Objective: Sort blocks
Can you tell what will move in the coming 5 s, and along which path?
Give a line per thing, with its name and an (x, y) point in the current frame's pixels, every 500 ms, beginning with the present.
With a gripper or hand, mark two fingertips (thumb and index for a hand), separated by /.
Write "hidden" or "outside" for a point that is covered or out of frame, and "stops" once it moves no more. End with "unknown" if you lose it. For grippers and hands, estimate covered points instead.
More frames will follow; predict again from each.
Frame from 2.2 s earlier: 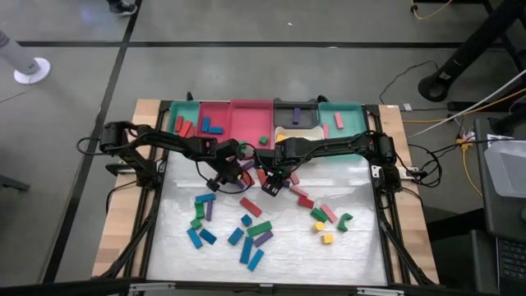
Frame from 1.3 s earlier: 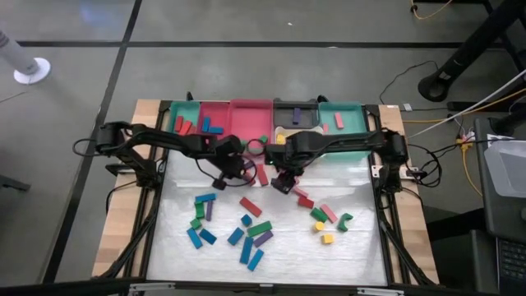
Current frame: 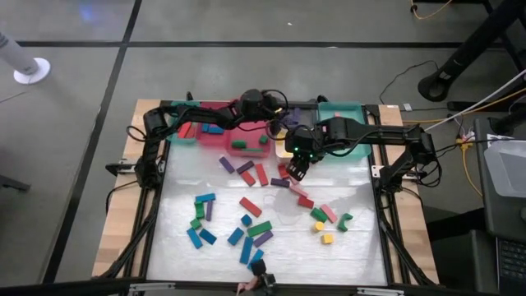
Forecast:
pink rectangular block: (298, 192) hidden hidden hidden hidden (297, 186) hidden (355, 145) stops
robot's left gripper: (287, 109)/(289, 113) (283, 102)/(286, 109) (262, 101)/(264, 108) (236, 111)/(238, 118) (210, 137)/(211, 143) (184, 161)/(186, 167) (188, 166)/(190, 172) (185, 175)/(187, 181) (185, 181)/(191, 184) (191, 200)/(198, 201) (194, 208)/(201, 208)
robot's right gripper: (295, 165)/(302, 156) (298, 176)/(306, 168) (297, 189)/(304, 181) (294, 192)/(301, 186) (298, 192)/(302, 189) (303, 180)/(305, 178) (327, 135)/(329, 132) (352, 134)/(355, 130) (350, 137)/(354, 134) (343, 138)/(346, 135) (342, 138)/(345, 135)

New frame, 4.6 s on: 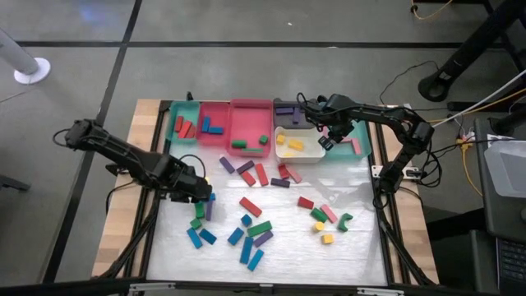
green notched block: (200, 210) (201, 210) (202, 211) (203, 212) (203, 211) (204, 210) (204, 210) (216, 167) (228, 124) (237, 128) (240, 128)
purple rectangular block: (209, 210) (209, 211) (210, 211) (210, 211) (214, 210) (218, 210) stops
robot's left gripper: (190, 202)/(198, 202) (196, 210)/(203, 209) (198, 211)/(205, 211) (199, 211)/(206, 211) (201, 211)/(207, 210) (201, 210)/(207, 209) (205, 209)/(206, 209) (223, 171)/(223, 171) (229, 122)/(230, 122) (235, 125)/(240, 129) (233, 133)/(235, 139)
robot's right gripper: (343, 138)/(346, 135) (341, 138)/(345, 135) (341, 139)/(344, 136) (340, 140)/(343, 137) (335, 141)/(338, 138) (333, 139)/(336, 137) (320, 142)/(322, 139) (288, 159)/(290, 155) (266, 180)/(267, 175) (264, 185)/(265, 180) (262, 188)/(264, 184)

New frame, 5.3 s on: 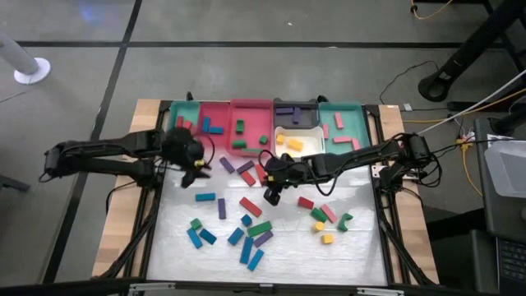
blue rectangular block: (205, 197) (205, 197) (205, 197) (205, 197) (210, 195) hidden hidden (217, 119) stops
robot's left gripper: (211, 170)/(211, 177) (206, 188)/(205, 196) (205, 190)/(205, 197) (203, 194)/(202, 202) (210, 193)/(210, 197) (228, 157)/(229, 161) (217, 114)/(220, 118) (210, 107)/(216, 114) (211, 109)/(216, 117) (210, 133)/(214, 140) (216, 152)/(217, 159)
robot's right gripper: (262, 182)/(264, 178) (260, 174)/(265, 166) (260, 176)/(265, 167) (260, 176)/(265, 167) (270, 176)/(273, 166) (275, 181)/(278, 171) (275, 184)/(278, 174) (273, 184)/(275, 173) (275, 188)/(277, 179) (265, 182)/(266, 178) (272, 141)/(273, 136)

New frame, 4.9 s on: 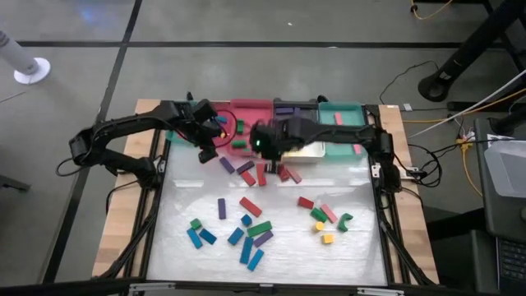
purple rectangular block: (222, 209) (222, 209) (222, 209) (222, 209) (222, 209) (223, 207) (237, 182) hidden (285, 119) stops
hand on the left: outside outside outside outside outside outside outside outside (259, 286)/(242, 284) (258, 279)/(244, 278) (256, 275)/(245, 277)
hand on the right: outside (311, 294)/(320, 287) (315, 288)/(325, 278) (314, 289)/(324, 279) (311, 293)/(321, 286) outside outside outside outside outside outside
robot's left gripper: (215, 148)/(217, 155) (219, 166)/(218, 174) (231, 177)/(227, 187) (225, 200)/(216, 205) (227, 206)/(218, 210) (225, 205)/(221, 207) (236, 184)/(233, 187) (267, 139)/(266, 144) (284, 123)/(284, 128) (292, 110)/(293, 116) (289, 104)/(291, 112)
robot's right gripper: (268, 153)/(268, 147) (287, 115)/(289, 110) (293, 110)/(297, 102) (290, 112)/(297, 103) (287, 117)/(293, 107) (282, 128)/(287, 118) (285, 150)/(290, 139) (279, 179)/(284, 167) (280, 195)/(287, 185) (283, 209)/(293, 199) (296, 229)/(309, 221)

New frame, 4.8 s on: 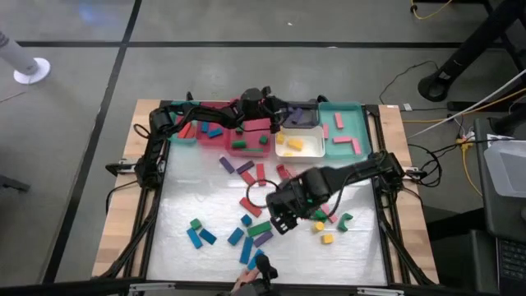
yellow cylinder block: (318, 227) (318, 227) hidden hidden (329, 230) (331, 231) (329, 232) (328, 234) hidden hidden (288, 133)
yellow cube: (327, 238) (327, 238) (327, 238) (327, 238) (327, 239) (330, 241) (336, 245) (341, 248) stops
hand on the left: (256, 272)/(245, 273) (256, 279)/(244, 282) (251, 289)/(240, 293) (250, 290)/(239, 294) (247, 291)/(237, 294) (246, 291)/(237, 294) outside outside outside outside outside
robot's left gripper: (289, 105)/(291, 112) (289, 102)/(291, 111) (285, 111)/(287, 120) (282, 115)/(283, 124) (281, 116)/(282, 125) (277, 120)/(278, 130) (276, 122)/(277, 131) (275, 121)/(276, 131) (246, 123)/(245, 133) (202, 145)/(203, 155) (178, 166)/(179, 175)
robot's right gripper: (290, 223)/(302, 214) (304, 232)/(317, 225) (316, 231)/(328, 223) (322, 227)/(329, 220) (318, 228)/(325, 222) (326, 227)/(331, 220) (330, 233)/(334, 226) (325, 234)/(329, 229) (298, 202)/(302, 196) (292, 139)/(295, 133) (291, 132)/(296, 126)

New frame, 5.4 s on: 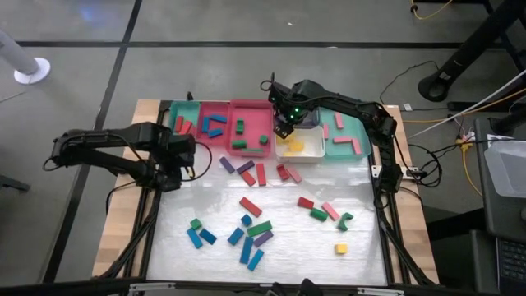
small green block: (196, 224) (196, 224) (196, 224) (196, 224) (196, 224) hidden hidden hidden (208, 217) (226, 161) (238, 127)
robot's left gripper: (180, 175)/(181, 184) (189, 184)/(187, 194) (193, 205)/(187, 214) (205, 210)/(198, 218) (204, 218)/(196, 225) (200, 222)/(191, 229) (200, 218)/(191, 224) (203, 220)/(195, 226) (211, 204)/(208, 210) (236, 150)/(236, 157) (239, 121)/(241, 129)
robot's right gripper: (286, 130)/(295, 122) (285, 132)/(294, 123) (281, 129)/(290, 121) (278, 130)/(287, 121) (274, 139)/(281, 131) (265, 154)/(271, 144) (258, 168)/(262, 156) (257, 181)/(260, 168) (259, 191)/(260, 177) (260, 198)/(260, 183) (254, 204)/(254, 189)

